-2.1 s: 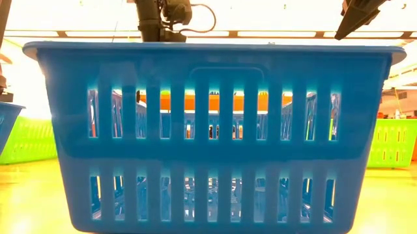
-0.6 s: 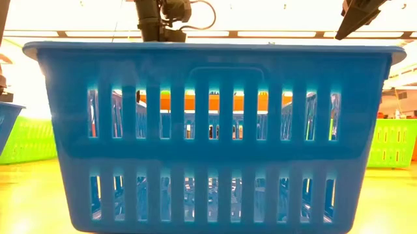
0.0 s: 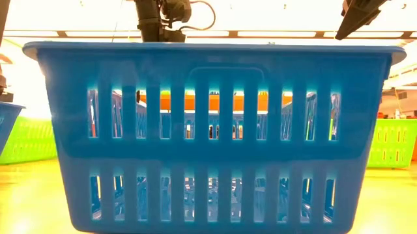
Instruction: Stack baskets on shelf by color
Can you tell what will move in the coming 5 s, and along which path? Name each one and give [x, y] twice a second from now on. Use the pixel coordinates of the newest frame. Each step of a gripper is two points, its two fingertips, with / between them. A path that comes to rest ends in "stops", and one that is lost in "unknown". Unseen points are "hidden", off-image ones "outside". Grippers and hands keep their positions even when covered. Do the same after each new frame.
robot's left gripper: [162, 82]/[160, 84] [165, 82]/[163, 83] [169, 80]/[167, 82] [174, 79]/[172, 80] [175, 79]/[172, 80] [177, 78]/[173, 80] [178, 78]/[174, 80] [178, 69]/[175, 72] [146, 57]/[142, 56] [75, 60]/[61, 56] outside

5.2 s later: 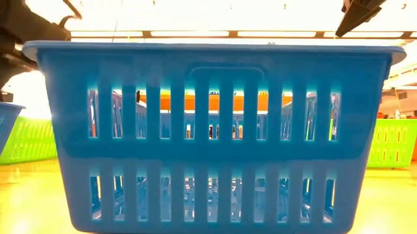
green plastic basket: [31, 139] [50, 91] [78, 50] [144, 31] [171, 42] [169, 68] [168, 78] [168, 81] stops
robot's left gripper: outside outside [81, 46]/[80, 46] [141, 36]/[141, 36] [165, 52]/[165, 52] [165, 62]/[165, 62] [166, 63]/[166, 63] [168, 63]/[168, 63] [171, 58]/[170, 58] [131, 77]/[127, 75] [123, 116]/[118, 115]
robot's right gripper: [342, 30]/[338, 36] [342, 30]/[338, 36] [342, 30]/[338, 36] [333, 35]/[329, 39] [294, 36]/[293, 38] outside [258, 11]/[259, 10] [261, 18]/[263, 18] [264, 15]/[265, 16] stops

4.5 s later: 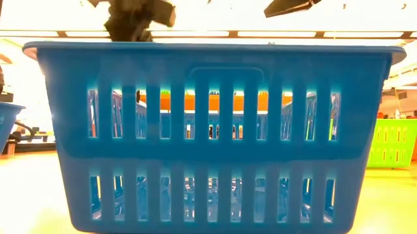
robot's left gripper: [131, 77]/[127, 75] [123, 116]/[118, 115] [112, 143]/[107, 145] [123, 126]/[122, 126] [108, 132]/[100, 137] [114, 144]/[109, 148] [162, 123]/[162, 123] [182, 109]/[182, 109] [186, 106]/[186, 106] [184, 105]/[184, 105] [191, 97]/[191, 97]
robot's right gripper: [264, 14]/[265, 16] [265, 14]/[265, 17] [266, 16]/[266, 18] [266, 16]/[266, 19] [267, 16]/[267, 19] [267, 16]/[267, 19] [266, 24]/[266, 28] [239, 58]/[239, 59] [205, 73]/[206, 72] [206, 71]/[206, 68] [210, 82]/[210, 80]

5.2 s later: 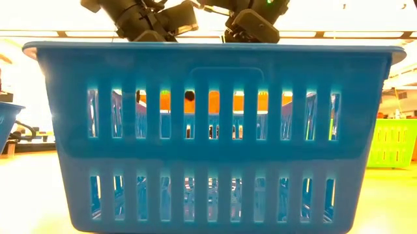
blue plastic basket: [212, 135] [212, 135] [212, 135] [212, 135] [212, 135] [212, 135] [212, 135] [212, 135] [212, 135] [212, 135] [205, 108]
orange plastic basket: [197, 102] [212, 91] [224, 62] [241, 31] [259, 43] [262, 65] [263, 75] [263, 82] stops
robot's left gripper: [195, 94]/[195, 95] [212, 70]/[211, 70] [188, 23]/[187, 19] [168, 54]/[166, 52] [165, 64]/[162, 59] [166, 60]/[163, 54] [167, 60]/[164, 53] [166, 60]/[164, 53] [168, 63]/[166, 56] [157, 22]/outside [206, 115]/[198, 112]
robot's right gripper: [216, 86]/[215, 85] [229, 95]/[229, 95] [238, 75]/[238, 75] [253, 17]/[253, 17] [273, 34]/[273, 34] [271, 55]/[271, 55] [272, 66]/[272, 65] [276, 66]/[275, 65] [276, 37]/[271, 42] [277, 57]/[273, 59] [295, 52]/[289, 56]

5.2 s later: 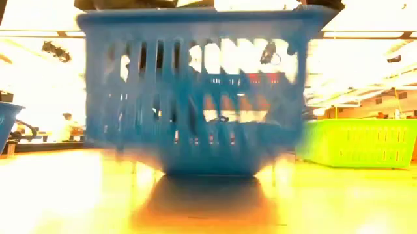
blue plastic basket: [201, 90] [198, 140] [205, 141] [205, 141] [205, 141] [210, 141] [211, 113] [213, 41] [218, 45] [218, 55] [218, 56]
robot's left gripper: [206, 132]/[202, 134] [208, 124]/[210, 131] [205, 100]/[209, 104] [184, 83]/[183, 84] [166, 83]/[162, 79] [150, 87]/[145, 82] [152, 82]/[148, 76] stops
robot's right gripper: [295, 50]/[290, 54] [295, 49]/[290, 54] [277, 44]/[272, 50] [253, 68]/[249, 71] [221, 108]/[218, 106] [223, 139]/[222, 136] [223, 106]/[223, 106] [223, 30]/[223, 30] [227, 47]/[227, 47] [227, 53]/[227, 53] [226, 54]/[226, 54]

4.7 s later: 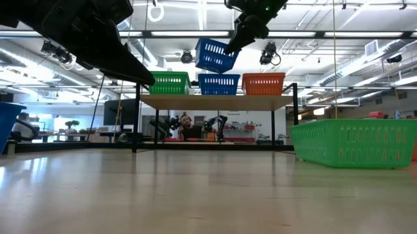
blue plastic basket: [217, 55] [219, 57] [220, 57] [221, 63] [222, 70] [222, 82] stops
green plastic basket: [354, 143] [354, 143] [354, 143] [354, 143] [354, 143] [354, 143] [354, 143] [354, 143] [354, 143] [349, 140] [338, 133]
robot's left gripper: [154, 82]/[151, 77] [152, 80]/[148, 75] [152, 80]/[148, 75] [152, 81]/[148, 75] [152, 81]/[148, 75] [145, 78]/[139, 70] [156, 58]/[153, 50] [235, 31]/[235, 18] [323, 69]/[333, 63] [346, 83]/[355, 75] [343, 117]/[354, 118]
robot's right gripper: [226, 53]/[226, 53] [227, 54]/[226, 54] [226, 54]/[226, 54] [228, 62]/[228, 62] [229, 64]/[229, 63] [231, 48]/[232, 46] [291, 50]/[286, 55] [364, 90]/[353, 93] [400, 91]/[391, 94] [396, 99]/[389, 98] [397, 106]/[391, 105]

